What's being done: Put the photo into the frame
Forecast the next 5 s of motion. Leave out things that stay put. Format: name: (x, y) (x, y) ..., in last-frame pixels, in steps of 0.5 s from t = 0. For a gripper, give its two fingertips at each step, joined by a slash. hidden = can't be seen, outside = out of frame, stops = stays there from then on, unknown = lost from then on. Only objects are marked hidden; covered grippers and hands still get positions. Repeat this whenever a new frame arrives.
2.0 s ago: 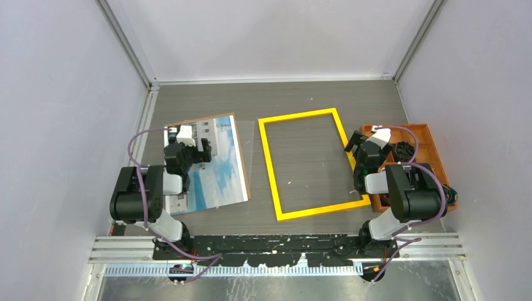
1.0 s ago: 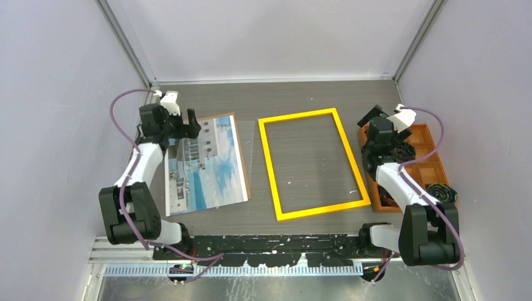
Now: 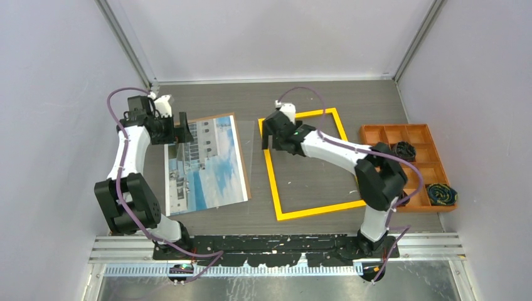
yellow wooden picture frame: (310, 162) (310, 162) (309, 163) (295, 161) (269, 153) (252, 151) (244, 148) (254, 149) (264, 148) (274, 148) (283, 147)
robot's left gripper: (171, 141)/(193, 139) (176, 151)/(196, 150) (182, 151)/(202, 152) (186, 149)/(206, 150) (188, 148)/(208, 149) (188, 146)/(208, 147) (195, 139)/(216, 141) (203, 135)/(223, 140) (229, 127)/(249, 137) (245, 128)/(264, 141) (243, 131)/(262, 146)
robot's right gripper: (268, 143)/(291, 143) (260, 163)/(280, 160) (268, 168)/(274, 167) (253, 154)/(258, 154) (231, 134)/(236, 136) (227, 123)/(231, 126) (227, 118)/(229, 122) (244, 117)/(246, 121) (259, 115)/(264, 123) (272, 113)/(279, 121) (286, 119)/(296, 126)

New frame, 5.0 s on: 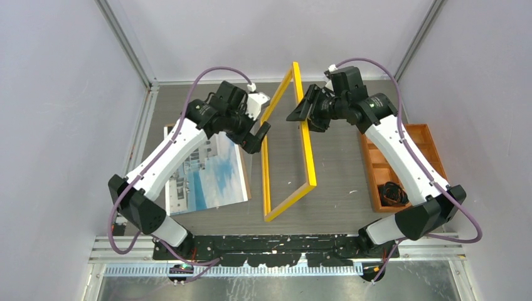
yellow wooden picture frame: (284, 147) (289, 151) (284, 156) (284, 157) (284, 161) (285, 163) (289, 163) stops
clear plastic sheet: (212, 160) (211, 160) (207, 160) (202, 160) stops
robot's left gripper: (240, 133)/(259, 148) (219, 144)/(237, 159) (214, 140)/(233, 155) (208, 143)/(227, 158) (209, 150)/(226, 165) (216, 149)/(232, 165) (227, 148)/(241, 165) (184, 121)/(206, 129) (136, 155)/(160, 155) (138, 163)/(160, 165) (137, 161)/(159, 164)
robot's right gripper: (288, 119)/(299, 126) (309, 135)/(318, 138) (315, 150)/(323, 150) (324, 162)/(330, 162) (321, 169)/(330, 169) (323, 169)/(334, 169) (329, 167)/(341, 169) (267, 133)/(287, 136) (222, 153)/(240, 157) stops

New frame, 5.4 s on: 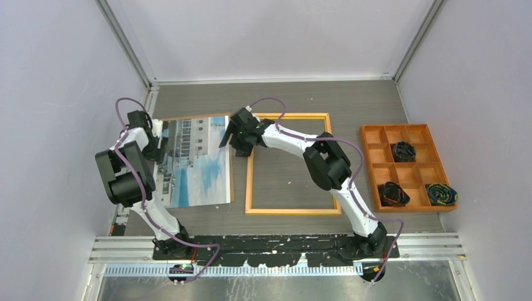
clear plastic sheet: (197, 160) (194, 157) (192, 155) (260, 153) (287, 157) (286, 155) (283, 153) (282, 153) (280, 154) (280, 156) (281, 158)
robot's left gripper: (137, 160)/(158, 164) (136, 159)/(156, 163) (133, 161)/(157, 165) (156, 138)/(179, 147) (197, 143)/(215, 157) (205, 145)/(222, 159) (204, 147)/(221, 161) (210, 146)/(226, 161) (216, 146)/(232, 161) stops
robot's right gripper: (219, 148)/(235, 155) (200, 130)/(213, 139) (214, 140)/(214, 140) (286, 136)/(287, 136) (314, 151)/(314, 151) (315, 147)/(315, 147) (315, 143)/(315, 143) (311, 142)/(311, 143) (307, 140)/(307, 140) (301, 142)/(311, 146) (301, 141)/(319, 147)

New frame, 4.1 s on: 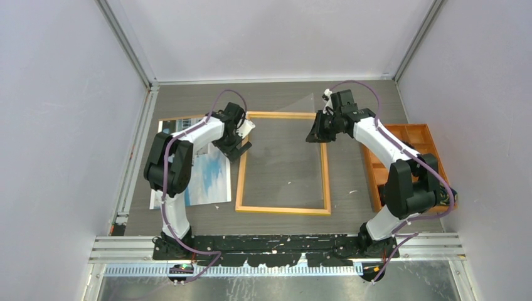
yellow wooden picture frame: (284, 162) (283, 162) (282, 162) (281, 162) (281, 162) (280, 162) (281, 162) (282, 162) (280, 161) (278, 159) (274, 152)
robot's right gripper: (307, 141)/(309, 141) (300, 141)/(312, 146) (302, 142)/(320, 148) (303, 147)/(322, 153) (302, 148)/(321, 153) (301, 146)/(319, 152) (293, 144)/(309, 152) (308, 131)/(326, 140) (311, 145)/(329, 157) (308, 139)/(321, 154) (313, 119)/(314, 136)

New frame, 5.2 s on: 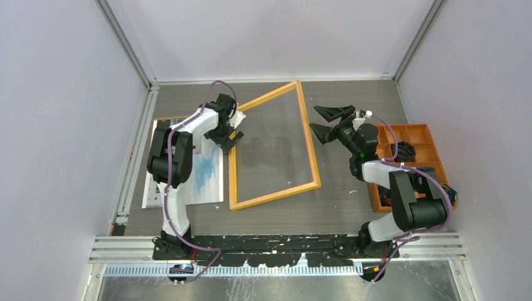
yellow wooden picture frame: (271, 147) (263, 142) (255, 140) (248, 138) (246, 138) (253, 140) (262, 143) (263, 144) (263, 144) (267, 146) (275, 153)
clear plastic sheet: (271, 147) (263, 142) (255, 140) (248, 138) (245, 138) (247, 139) (245, 138) (243, 138) (243, 139) (245, 138) (238, 116)
robot's left gripper: (210, 139)/(227, 153) (212, 140)/(228, 154) (211, 141)/(228, 154) (212, 141)/(229, 154) (219, 143)/(236, 156) (219, 143)/(236, 156) (214, 136)/(232, 148) (224, 123)/(241, 135) (237, 132)/(253, 142) (235, 136)/(237, 138) (231, 118)/(232, 119)
robot's right gripper: (313, 108)/(309, 124) (303, 99)/(293, 114) (286, 93)/(274, 106) (277, 90)/(269, 106) (255, 106)/(253, 124) (259, 108)/(260, 126) (267, 111)/(272, 129) (267, 113)/(272, 130) (267, 115)/(273, 131) (275, 119)/(282, 134) (286, 143)/(299, 153)

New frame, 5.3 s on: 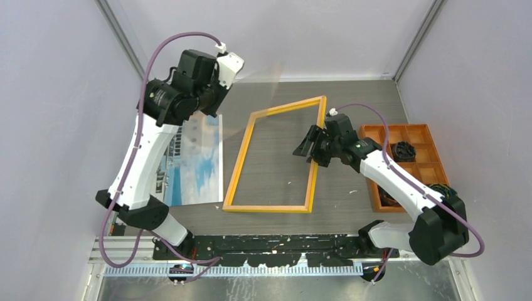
clear plastic sheet: (232, 106) (225, 116) (226, 118) (243, 140) (247, 149) (248, 155) (249, 160) (249, 160) (249, 160) (249, 160) (256, 158)
robot's left gripper: (216, 101)/(217, 101) (209, 110)/(210, 110) (214, 116)/(214, 117) (238, 147)/(238, 148) (257, 167)/(258, 168) (258, 171)/(272, 183) (201, 124)/(219, 134) (180, 126)/(195, 137) (185, 130)/(201, 141) (192, 135)/(207, 146) (191, 131)/(208, 143)
robot's right gripper: (294, 153)/(307, 160) (304, 168)/(317, 171) (310, 169)/(325, 172) (288, 127)/(303, 141) (272, 140)/(282, 158) (272, 150)/(278, 162) (270, 152)/(276, 165) (263, 153)/(274, 169) (261, 155)/(271, 170) (263, 160)/(267, 168) (279, 154)/(279, 154)

